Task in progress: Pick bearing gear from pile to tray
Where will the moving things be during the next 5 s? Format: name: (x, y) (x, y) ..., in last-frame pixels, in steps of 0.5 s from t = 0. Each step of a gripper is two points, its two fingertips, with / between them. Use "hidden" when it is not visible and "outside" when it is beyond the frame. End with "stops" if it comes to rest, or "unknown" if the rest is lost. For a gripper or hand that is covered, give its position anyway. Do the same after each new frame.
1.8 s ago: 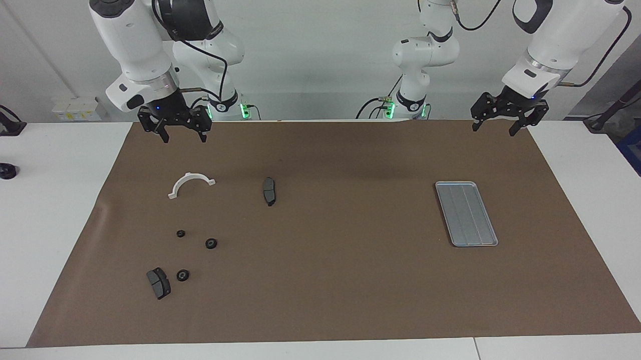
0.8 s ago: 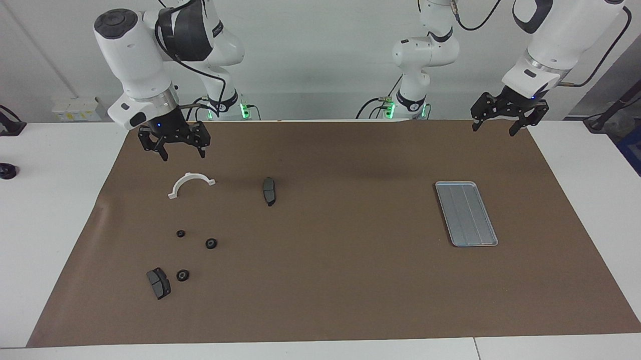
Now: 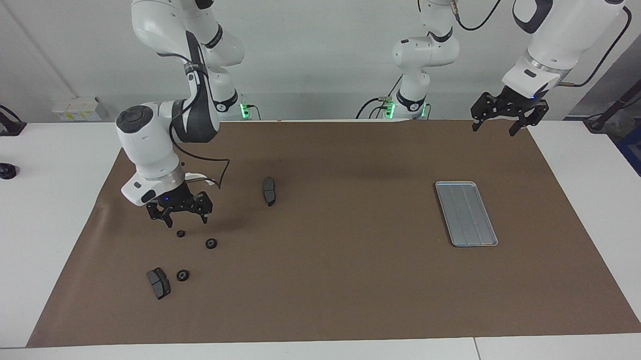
black bearing gear: (211, 243) (211, 243) (211, 243) (211, 243) (211, 243) (211, 243) (220, 242) (274, 228) (317, 220) (337, 222) (343, 229)
robot's right gripper: (172, 223)/(204, 220) (180, 240)/(211, 236) (195, 249)/(225, 244) (196, 246)/(222, 243) (201, 244)/(218, 242) (204, 244)/(215, 243) (208, 244)/(220, 243) (266, 233)/(277, 231) (319, 216)/(329, 214) (333, 226)/(344, 224) (333, 224)/(354, 221)

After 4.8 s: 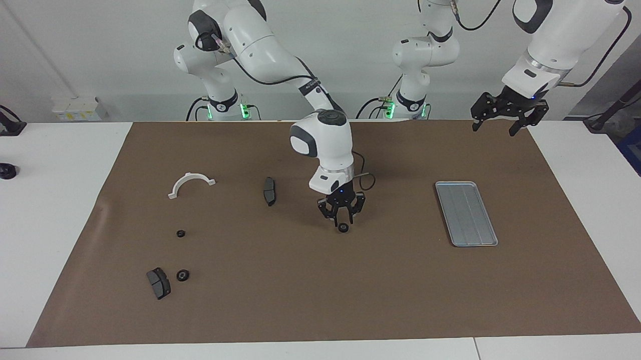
black bearing gear: (344, 228) (342, 231) (342, 231) (342, 231) (342, 231) (342, 231) (341, 231) (357, 228) (414, 219) (445, 209) (453, 198)
black bearing gear: (182, 275) (182, 275) (182, 275) (182, 275) (182, 275) (182, 275) (182, 275) (183, 275) (185, 275) (220, 270) (282, 260)
robot's left gripper: (477, 128)/(511, 132) (470, 142)/(504, 144) (386, 185)/(414, 181) (334, 216)/(360, 209) (328, 232)/(354, 224) (333, 235)/(346, 231) (334, 235)/(345, 232) (340, 236)/(350, 233) (414, 225)/(424, 223) (459, 210)/(469, 210) (450, 200)/(461, 199)
robot's right gripper: (336, 223)/(356, 220) (313, 233)/(335, 231) (244, 255)/(268, 254) (174, 266)/(199, 266) (163, 273)/(188, 273) (166, 278)/(187, 278) (171, 276)/(190, 275) (175, 275)/(189, 275) (176, 275)/(188, 275) (202, 275)/(214, 274) (274, 263)/(285, 260)

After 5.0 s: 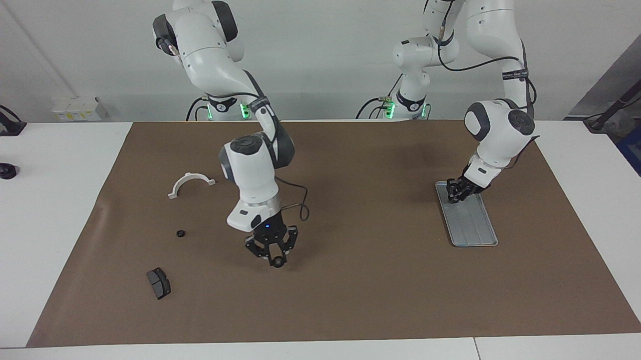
black bearing gear: (278, 262) (332, 238) (368, 213) (371, 219) (372, 220) (372, 220) (372, 220) (382, 222) (432, 213) (473, 200) (467, 197)
robot's left gripper: (451, 200)/(461, 200) (455, 200)/(480, 200) (442, 192)/(471, 192) (429, 204)/(458, 203) (373, 223)/(399, 218) (358, 223)/(380, 218) (365, 223)/(375, 220) (378, 227)/(387, 224) (455, 210)/(464, 208) (471, 202)/(479, 200) (463, 197)/(478, 195)
robot's right gripper: (268, 264)/(280, 262) (333, 237)/(344, 232) (363, 217)/(372, 212) (362, 217)/(378, 208) (327, 240)/(346, 233) (253, 262)/(274, 259) (201, 257)/(224, 256) (172, 248)/(195, 247) (168, 241)/(189, 241) (172, 236)/(190, 236) (170, 235)/(184, 235)

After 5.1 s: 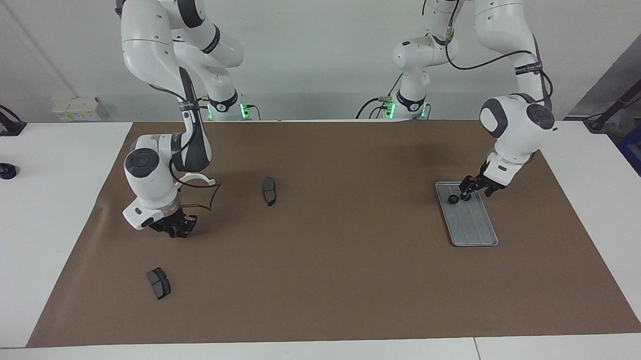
small black bearing gear: (180, 233) (180, 234) (202, 241) (262, 238) (333, 220) (365, 215) (368, 225) stops
robot's left gripper: (464, 198)/(485, 195) (475, 198)/(502, 196) (467, 188)/(498, 188) (449, 180)/(482, 183) (452, 182)/(484, 184) (451, 183)/(483, 184) (447, 193)/(477, 192) (398, 214)/(426, 211) (359, 219)/(375, 216) (360, 225)/(373, 222) (361, 227)/(372, 225)
robot's right gripper: (172, 235)/(183, 235) (174, 235)/(181, 235) (191, 245)/(199, 244) (252, 245)/(260, 244) (331, 221)/(338, 218) (361, 217)/(369, 215) (359, 214)/(384, 207) (320, 223)/(348, 220) (270, 217)/(300, 218) (213, 174)/(246, 175) (179, 142)/(212, 145)

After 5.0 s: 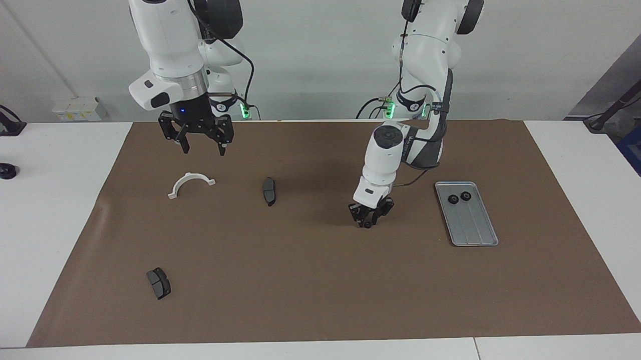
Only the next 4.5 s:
small black bearing gear: (368, 225) (369, 226) (402, 227) (465, 217) stops
robot's left gripper: (361, 227)/(372, 224) (366, 228)/(372, 226) (433, 223)/(440, 222) (468, 217)/(475, 217) (462, 218)/(474, 217) (462, 209)/(490, 208) (445, 178)/(475, 180) (463, 139)/(496, 142) (463, 138)/(497, 140) (469, 137)/(502, 139)
robot's right gripper: (179, 143)/(212, 146) (167, 132)/(199, 134) (182, 133)/(212, 134) (176, 132)/(209, 133) (166, 129)/(198, 132) (161, 127)/(193, 130) (150, 123)/(182, 126) (151, 128)/(184, 131) (150, 128)/(184, 131) (138, 130)/(173, 131)

